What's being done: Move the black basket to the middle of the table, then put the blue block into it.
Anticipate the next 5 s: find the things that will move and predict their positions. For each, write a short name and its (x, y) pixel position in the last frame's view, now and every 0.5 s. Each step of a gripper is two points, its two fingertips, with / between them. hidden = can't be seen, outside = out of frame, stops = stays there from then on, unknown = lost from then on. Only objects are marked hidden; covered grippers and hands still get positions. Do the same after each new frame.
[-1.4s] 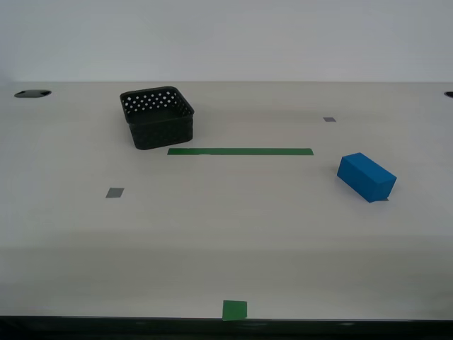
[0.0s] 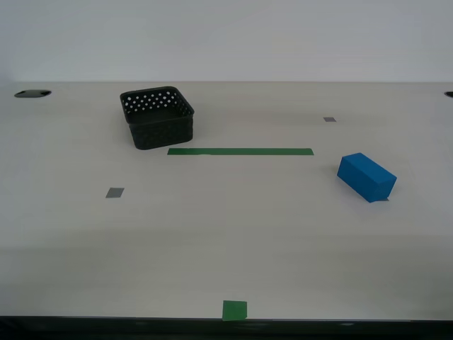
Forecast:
black perforated basket: (158, 118) (158, 118) (158, 118) (158, 118) (158, 118) (165, 114) (172, 110) (197, 116) (222, 122) (236, 133) (234, 144)
left gripper: outside (120, 74)/(122, 74) (109, 87)/(119, 88) (106, 91)/(130, 91) (115, 120)/(140, 118) (131, 115)/(145, 114) (147, 110)/(150, 110) (170, 113)/(174, 112) (194, 115)/(198, 114) (205, 117)/(216, 117) (182, 111)/(199, 111)

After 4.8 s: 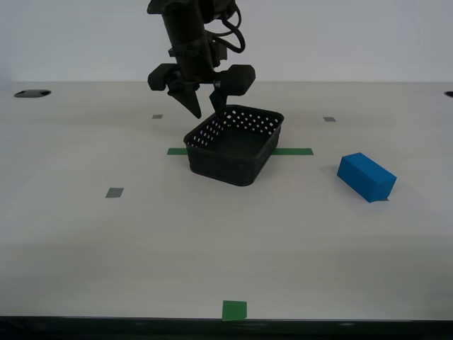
blue block: (367, 177) (367, 177) (367, 177) (367, 177) (367, 177) (366, 170) (300, 95) (258, 73) (253, 99) (253, 131) (253, 137)
left gripper: (200, 118)/(222, 119) (152, 98)/(162, 98) (101, 93)/(104, 93) (92, 95)/(95, 95) (91, 95)/(93, 95) (91, 95)/(93, 95) (94, 95)/(97, 95) stops
right gripper: outside (431, 24)/(433, 28) (384, 86)/(388, 89) (362, 149)/(389, 146) (354, 176)/(386, 167) (352, 176)/(385, 165) (286, 100)/(318, 96) (246, 78)/(276, 78) (233, 74)/(262, 78) (224, 71)/(252, 78) (224, 72)/(252, 78)

